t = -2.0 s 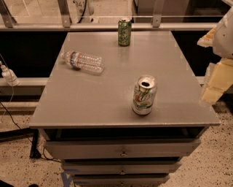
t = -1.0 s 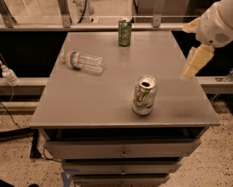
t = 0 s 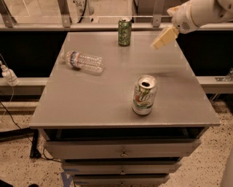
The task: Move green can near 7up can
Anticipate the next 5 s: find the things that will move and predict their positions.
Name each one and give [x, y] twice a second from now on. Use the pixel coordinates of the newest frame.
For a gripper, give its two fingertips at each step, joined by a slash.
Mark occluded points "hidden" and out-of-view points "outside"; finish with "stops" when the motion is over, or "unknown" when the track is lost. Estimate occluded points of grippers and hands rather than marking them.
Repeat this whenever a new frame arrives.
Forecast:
robot gripper: [153, 47]/[168, 11] [151, 45]/[169, 11] [145, 41]/[165, 10] [137, 35]/[160, 10] [129, 30]/[155, 9] [127, 33]/[152, 13] [123, 34]/[147, 15] [119, 35]/[139, 17] [115, 35]/[131, 19] [116, 33]/[122, 24] [118, 31]/[121, 25]

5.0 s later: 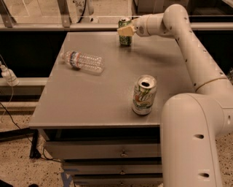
green can: [125, 31] [140, 27] [153, 32] [164, 45] [174, 61] [179, 72] [175, 79] [168, 81] [165, 85] [168, 88] [170, 88]
robot gripper: [118, 31]/[121, 25] [132, 28]/[135, 21] [145, 33]/[148, 24] [155, 47]/[159, 36] [165, 64]/[169, 51] [170, 76]/[174, 62] [167, 84]/[171, 69] [160, 87]/[164, 71] [157, 92]/[160, 74] [162, 95]/[164, 77] [165, 95]/[167, 77]

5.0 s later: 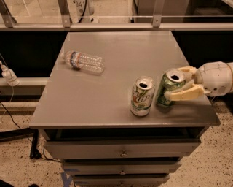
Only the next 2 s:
robot gripper: [165, 95]/[167, 77] [165, 94]/[165, 74] [171, 100]/[166, 66] [183, 106]/[176, 58] [202, 103]/[201, 54]

